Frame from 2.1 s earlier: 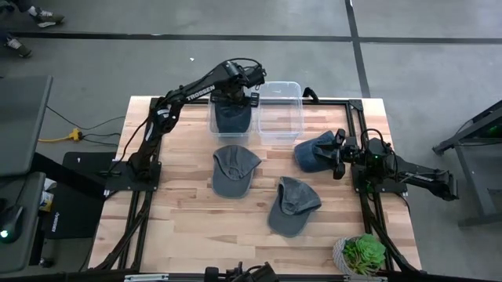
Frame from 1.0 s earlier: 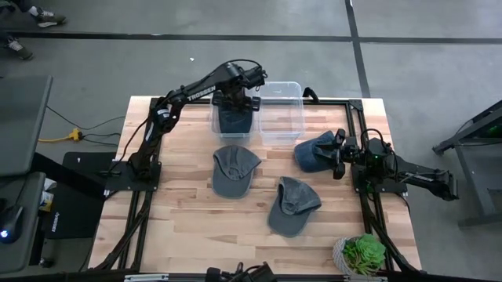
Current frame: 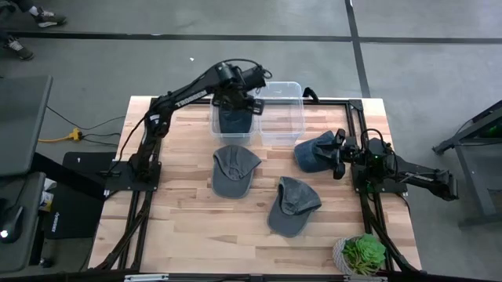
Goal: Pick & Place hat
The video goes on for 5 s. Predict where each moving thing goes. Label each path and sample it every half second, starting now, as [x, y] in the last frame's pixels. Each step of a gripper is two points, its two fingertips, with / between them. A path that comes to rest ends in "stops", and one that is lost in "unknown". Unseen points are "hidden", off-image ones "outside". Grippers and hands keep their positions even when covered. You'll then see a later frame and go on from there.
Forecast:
robot's left gripper: [237, 109]/[247, 111] [243, 121]/[254, 125] [238, 150]/[250, 156] [223, 139]/[233, 149] [231, 141]/[237, 152] [242, 152]/[245, 161] [243, 156]/[244, 165] stops
robot's right gripper: [315, 154]/[315, 146] [315, 154]/[315, 146] [315, 154]/[315, 148] [321, 147]/[321, 140] [334, 140]/[337, 133] [339, 155]/[340, 147] [335, 160]/[335, 153] [329, 159]/[330, 152] [329, 161]/[330, 155] stops

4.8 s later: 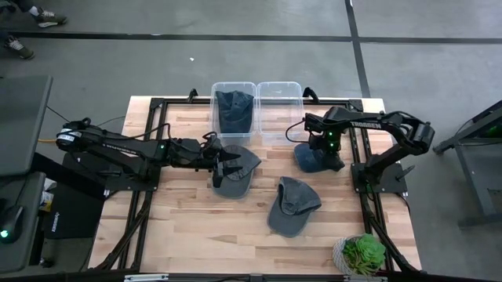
blue baseball cap: [318, 153] [318, 153] [319, 153] [325, 156] [330, 155] [332, 151] [328, 138] [322, 122] [293, 116] [266, 102] [261, 99]
robot's left gripper: [240, 158]/[242, 167] [240, 158]/[242, 167] [240, 159]/[242, 167] [240, 158]/[242, 167] [240, 159]/[242, 167] [240, 159]/[242, 167] [240, 158]/[243, 166] [242, 144]/[245, 150] [239, 120]/[243, 121] [236, 108]/[239, 104] [237, 102]/[240, 99]
robot's right gripper: [330, 164]/[331, 157] [330, 165]/[331, 158] [331, 162]/[331, 160] [341, 162]/[341, 162] [345, 160]/[345, 160] [348, 149]/[348, 149] [341, 128]/[341, 128] [336, 113]/[336, 113] [305, 103]/[305, 103] [281, 89]/[281, 89] [275, 79]/[275, 79]

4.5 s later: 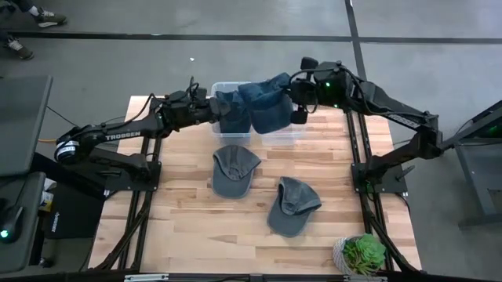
blue baseball cap: [266, 102] [261, 99] [256, 96] [251, 93] [248, 99] [248, 99] [246, 97] [236, 89] [231, 91] [232, 97] [236, 96]
robot's left gripper: [236, 108]/[239, 104] [237, 102]/[240, 99] [247, 99]/[247, 95] [249, 95]/[250, 91] [248, 94]/[249, 90] [248, 90]/[248, 90] [247, 90]/[247, 90] [239, 80]/[239, 80] [229, 82]/[229, 82] [232, 90]/[232, 90] [236, 87]/[236, 87]
robot's right gripper: [281, 89]/[281, 89] [275, 79]/[275, 79] [274, 75]/[274, 75] [266, 80]/[266, 80] [263, 87]/[263, 87] [265, 90]/[265, 90] [267, 92]/[267, 87] [273, 86]/[276, 73] [260, 89]/[261, 79] stops

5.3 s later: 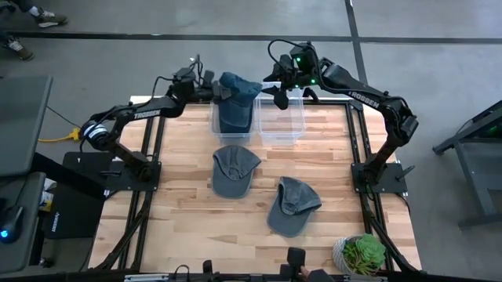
blue baseball cap: [238, 98] [238, 102] [236, 110] stops
robot's left gripper: [240, 92]/[240, 92] [240, 95]/[242, 94] [235, 90]/[237, 91] [226, 79]/[228, 79] [231, 80]/[231, 80] [223, 103]/[225, 105] [225, 133]/[228, 136] [220, 159]/[224, 160] [205, 172]/[211, 173] [203, 172]/[214, 175] [211, 166]/[225, 170]
robot's right gripper: [262, 91]/[264, 82] [265, 91]/[267, 82] [265, 92]/[267, 83] [266, 91]/[267, 82] [271, 99]/[272, 91] [283, 97]/[284, 88] [297, 105]/[297, 96] [310, 114]/[311, 105] [317, 126]/[318, 117] stops

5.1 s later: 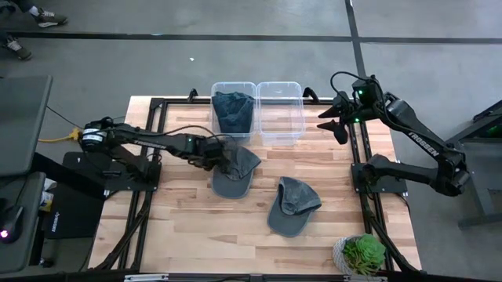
gray baseball cap: [235, 171] [235, 172] [236, 172] [239, 174] [241, 175] [242, 177] [242, 177] [242, 177] [242, 177] [243, 177] [246, 177]
robot's left gripper: [213, 165]/[227, 169] [221, 170]/[234, 173] [222, 173]/[229, 174] [224, 176]/[224, 176] [227, 174]/[227, 174] [225, 165]/[225, 165] [216, 162]/[225, 165] [223, 173]/[236, 174] [229, 177]/[239, 177] [233, 178]/[233, 178] [237, 176]/[237, 176]

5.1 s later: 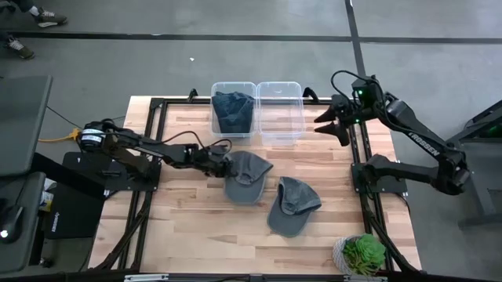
gray baseball cap: [247, 177] [249, 171] [253, 167] [253, 165] [254, 164] [254, 163] [253, 164] [255, 164] [260, 162] [264, 153] [275, 138]
robot's left gripper: [238, 175]/[238, 175] [240, 169]/[240, 169] [244, 166]/[244, 166] [248, 162]/[248, 162] [248, 162]/[248, 162] [249, 160]/[249, 160] [249, 159]/[249, 159] [250, 156]/[250, 156] [250, 155]/[250, 155] [249, 140]/[250, 145] [241, 106]/[249, 117]
robot's right gripper: [314, 131]/[313, 123] [296, 142]/[294, 133] [292, 152]/[288, 141] [285, 158]/[281, 148] [280, 164]/[276, 154] [271, 168]/[267, 158] [269, 169]/[269, 168] [271, 172]/[271, 171] [277, 171]/[277, 171] [281, 167]/[281, 166] [282, 138]/[282, 138]

